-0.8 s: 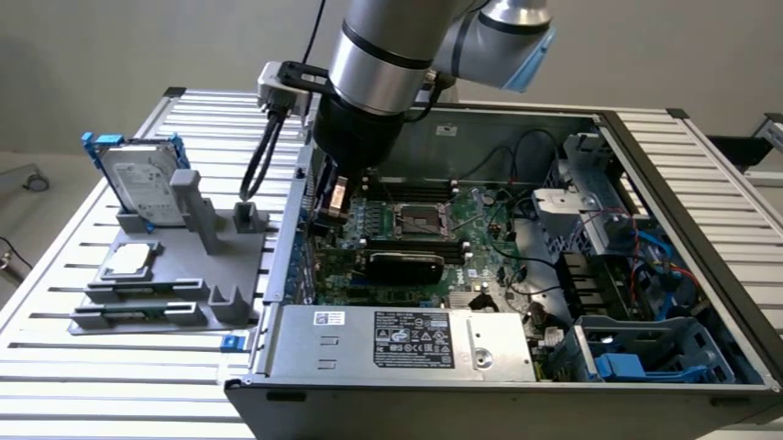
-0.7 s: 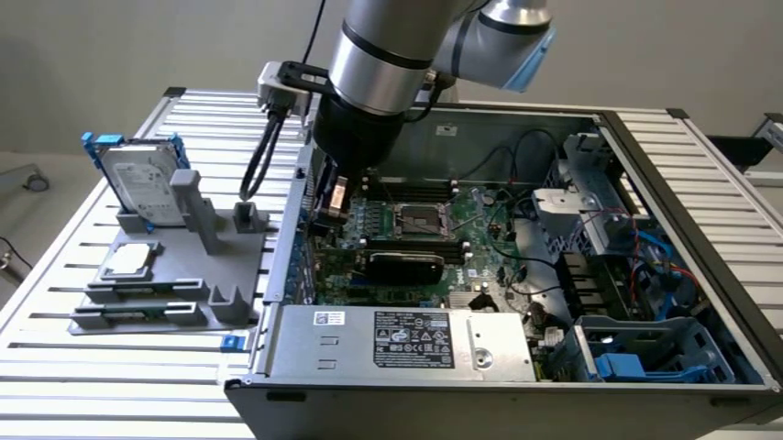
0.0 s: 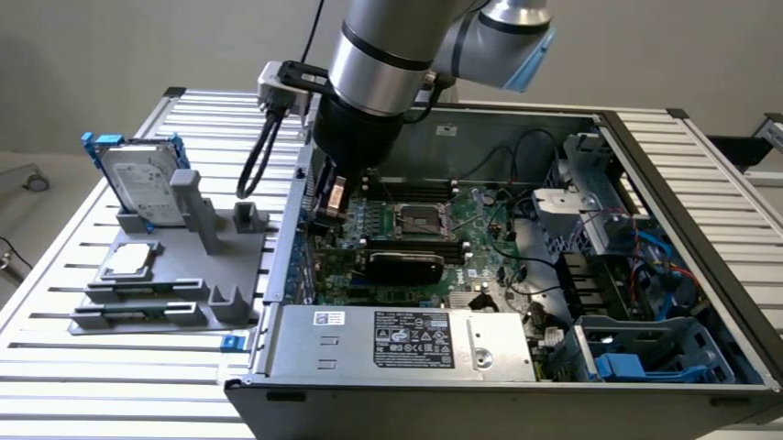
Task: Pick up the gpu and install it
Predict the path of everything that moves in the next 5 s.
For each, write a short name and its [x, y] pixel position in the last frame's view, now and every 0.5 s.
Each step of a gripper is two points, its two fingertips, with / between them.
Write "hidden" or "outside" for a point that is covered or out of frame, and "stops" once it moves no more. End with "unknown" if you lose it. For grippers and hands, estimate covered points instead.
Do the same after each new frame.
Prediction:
gripper: [318, 230]/[318, 231] [318, 230]/[318, 230] [318, 229]/[318, 230] [318, 230]/[318, 231] [318, 231]/[318, 231] [320, 227]/[320, 228] [326, 224]/[326, 224] [336, 225]/[336, 225] [353, 226]/[353, 227] [366, 227]/[366, 228] [367, 227]/[366, 227]

